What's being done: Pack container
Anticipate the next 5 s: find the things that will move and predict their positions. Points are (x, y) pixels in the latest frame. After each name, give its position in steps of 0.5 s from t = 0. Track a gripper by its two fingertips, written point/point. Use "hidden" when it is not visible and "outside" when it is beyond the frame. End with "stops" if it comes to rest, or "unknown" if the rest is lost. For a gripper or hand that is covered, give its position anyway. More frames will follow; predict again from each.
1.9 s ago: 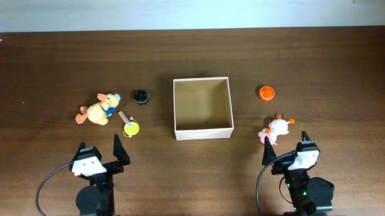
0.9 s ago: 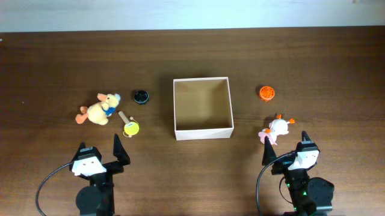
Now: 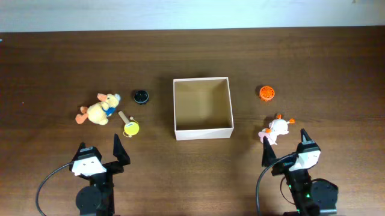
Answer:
robot's right gripper: (265, 137)/(296, 132) (267, 152)/(298, 144) (257, 106)/(285, 105) (258, 94)/(286, 94) (264, 91)/(292, 90) (255, 96)/(281, 94) (253, 95)/(278, 94) (262, 94)/(283, 94) (258, 96)/(279, 96) (260, 95)/(274, 96) (261, 91)/(273, 91)

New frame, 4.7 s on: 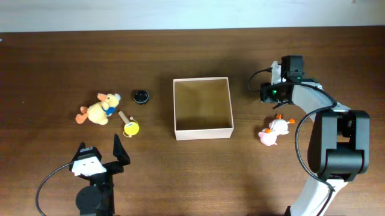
orange round plastic toy: hidden (269, 94) (269, 94) hidden (270, 88) hidden (236, 73) hidden hidden hidden (216, 98)
robot's right gripper: (261, 94)/(274, 94) (262, 86)/(273, 86) (262, 90)/(273, 90) (262, 93)/(273, 93) (264, 93)/(271, 93) (270, 65)/(277, 65) (238, 65)/(246, 63) (210, 78)/(218, 75) (211, 91)/(218, 88) (211, 94)/(218, 91) (209, 97)/(216, 94)

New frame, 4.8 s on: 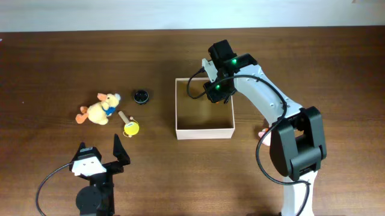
orange round plastic toy: (217, 97) (213, 101) (211, 103) (212, 103) (212, 102) (213, 102) (215, 102) (216, 102) (218, 102) stops
robot's right gripper: (210, 97)/(216, 94) (206, 98)/(218, 93) (200, 101)/(208, 97) (191, 99)/(194, 98) (196, 102)/(198, 101) (199, 103)/(201, 102) (201, 104)/(203, 103) (203, 103)/(205, 102) (210, 101)/(211, 99) (198, 102)/(199, 101) (201, 62)/(202, 61)

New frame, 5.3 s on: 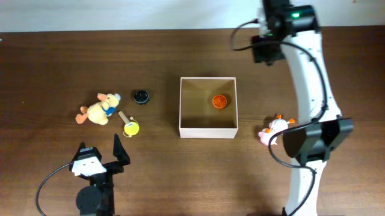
white duck toy with pink hat: (275, 130) (275, 130) (275, 130) (275, 130) (276, 129) (277, 128) (284, 97) (259, 81) (229, 91) (211, 105) (201, 116)
robot's right gripper: (260, 58)/(274, 57) (285, 66)/(304, 67) (288, 103)/(309, 104) (271, 127)/(288, 128) (269, 132)/(280, 132) (274, 130)/(275, 130) (285, 88)/(285, 88) (261, 74)/(261, 74) (228, 86)/(228, 86) (216, 96)/(216, 96) (202, 111)/(202, 111)

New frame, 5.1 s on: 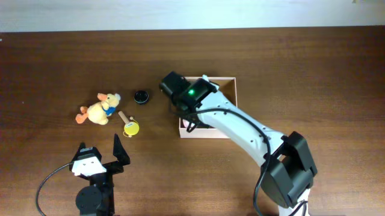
robot's left gripper: (85, 144)/(115, 136) (85, 144)/(115, 136) (85, 144)/(115, 136) (85, 144)/(115, 136) (85, 144)/(115, 136) (85, 144)/(115, 136) (85, 144)/(115, 136) (85, 144)/(115, 136) (93, 139)/(124, 134) (99, 91)/(128, 85) (123, 75)/(145, 69)
robot's right gripper: (198, 116)/(198, 116) (199, 123)/(200, 124) (195, 122)/(202, 125) (192, 120)/(205, 126) (200, 107)/(213, 114) (269, 48)/(287, 65) (318, 48)/(336, 73) (303, 43)/(332, 56) (298, 44)/(328, 54) stops

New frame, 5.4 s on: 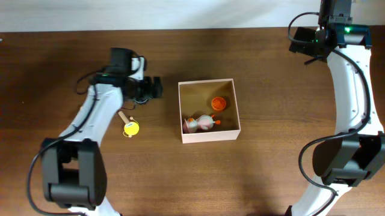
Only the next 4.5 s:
robot's left gripper: (137, 92)/(161, 89) (126, 97)/(152, 93) (130, 101)/(154, 96) (134, 101)/(151, 97) (137, 100)/(149, 97) (135, 82)/(148, 79) (156, 79)/(171, 78) (196, 97)/(211, 100) (204, 101)/(218, 105) (197, 99)/(210, 102)

